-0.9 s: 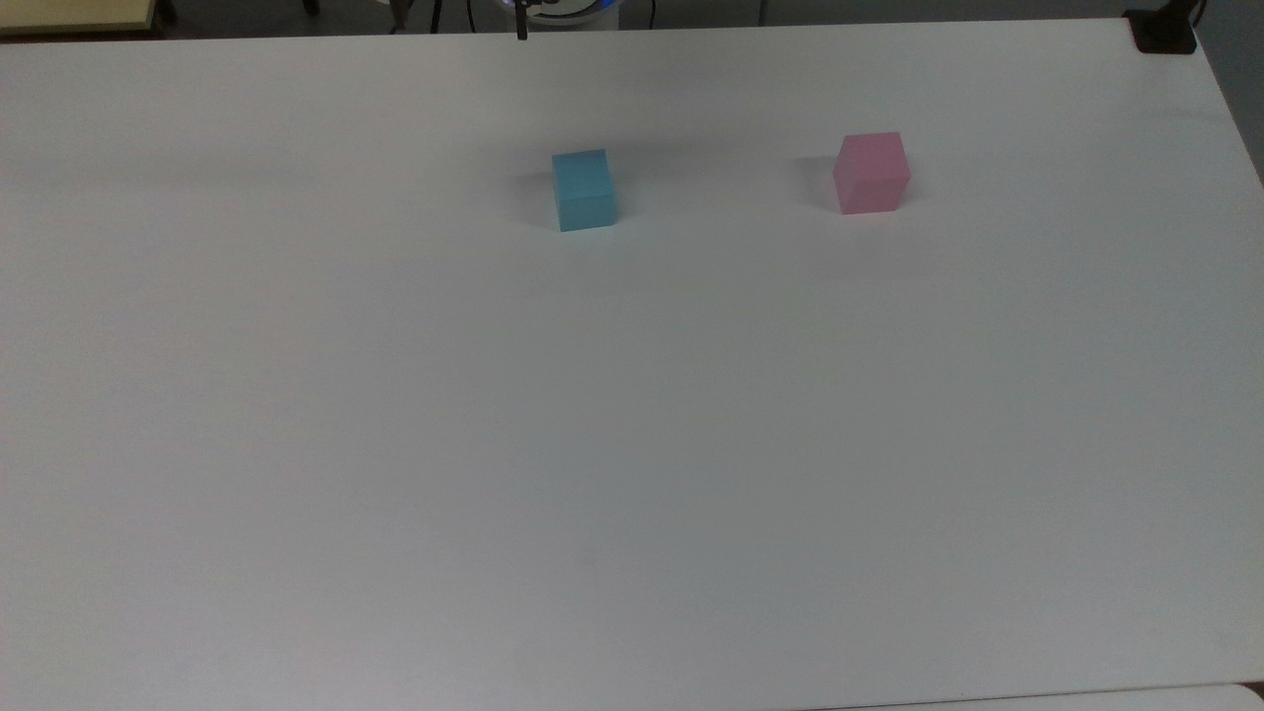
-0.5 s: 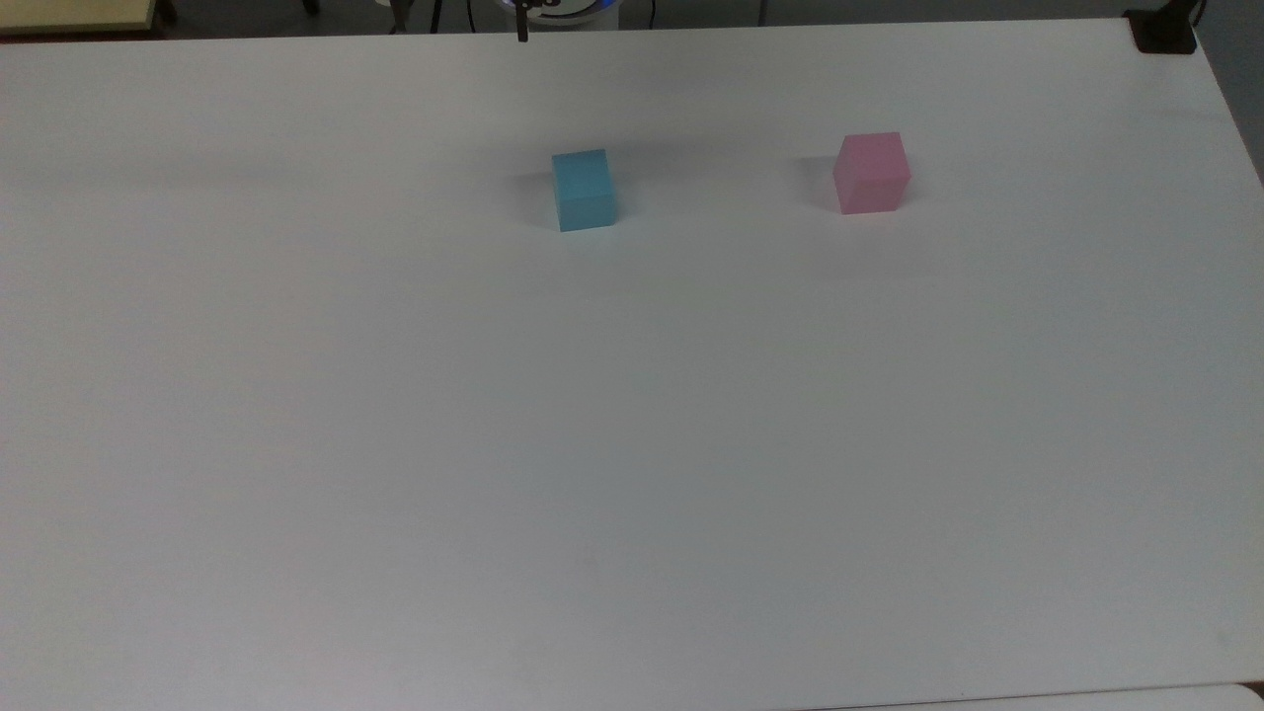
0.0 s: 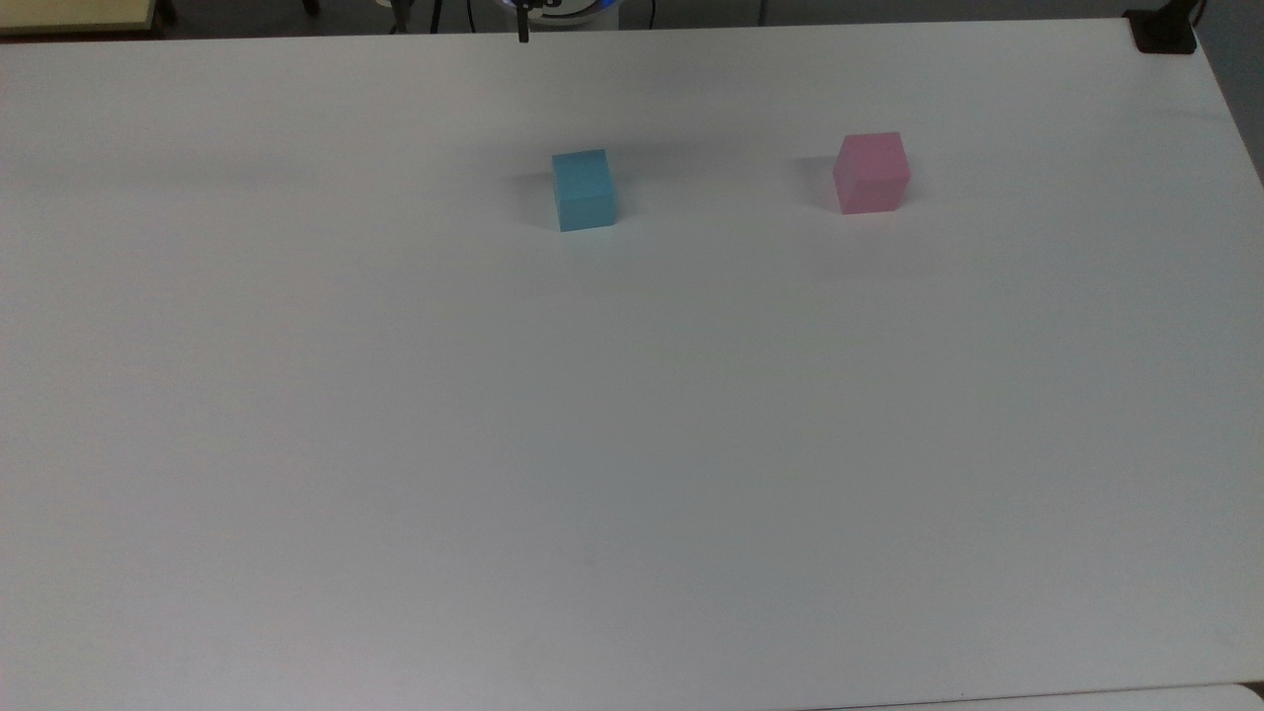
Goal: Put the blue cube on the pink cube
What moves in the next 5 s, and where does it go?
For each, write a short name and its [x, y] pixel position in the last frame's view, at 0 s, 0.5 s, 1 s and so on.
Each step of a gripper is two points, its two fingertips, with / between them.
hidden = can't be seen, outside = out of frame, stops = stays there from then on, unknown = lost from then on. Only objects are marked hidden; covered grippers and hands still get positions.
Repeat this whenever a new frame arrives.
blue cube: [583, 190] [583, 190] [583, 190] [583, 190] [583, 190] [588, 190] [608, 145] [688, 115] [805, 118] [862, 125] [874, 139]
gripper: [409, 18]/[517, 28] [408, 18]/[516, 28] [478, 79]/[582, 82] [525, 134]/[618, 129] [534, 163]/[615, 155] [557, 186]/[615, 178] [577, 155]/[627, 148] [645, 98]/[700, 88] [802, 111]/[852, 102] [839, 123]/[887, 114] [856, 134]/[902, 125]

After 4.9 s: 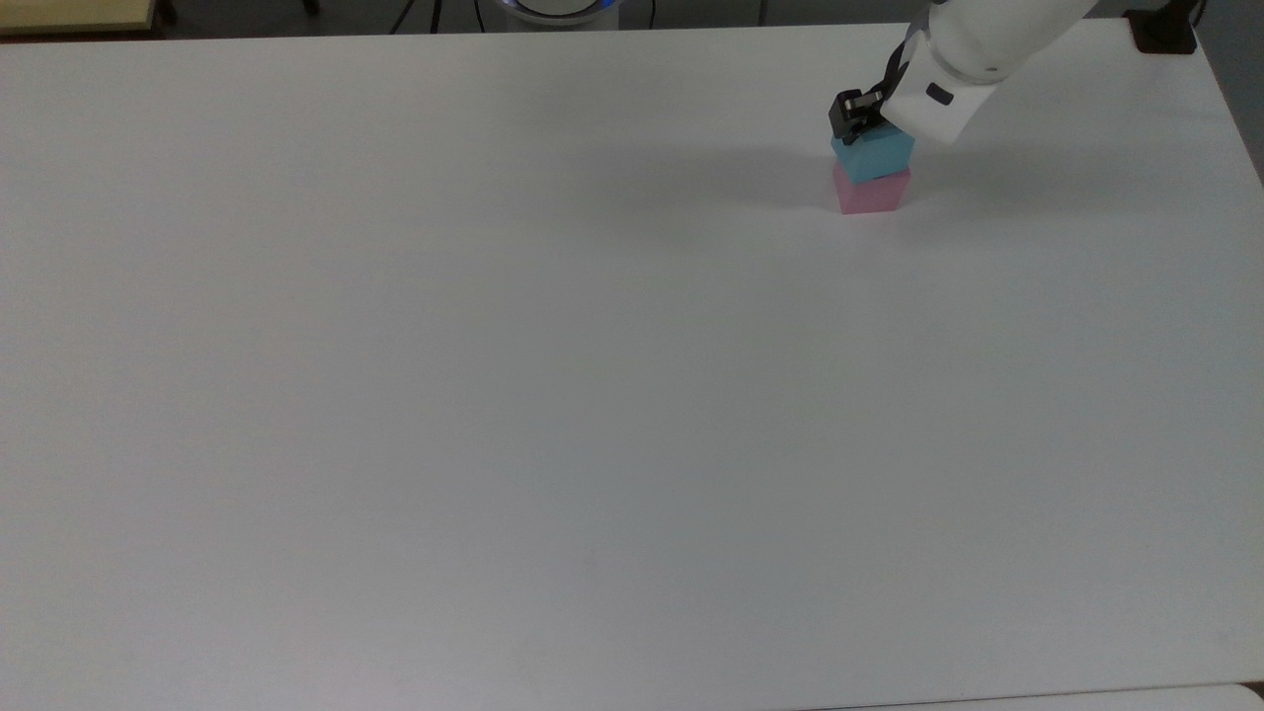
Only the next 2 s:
gripper: [852, 136]/[898, 126] [856, 136]/[903, 126] [852, 134]/[929, 119] [773, 114]/[869, 109] [511, 56]/[619, 52]

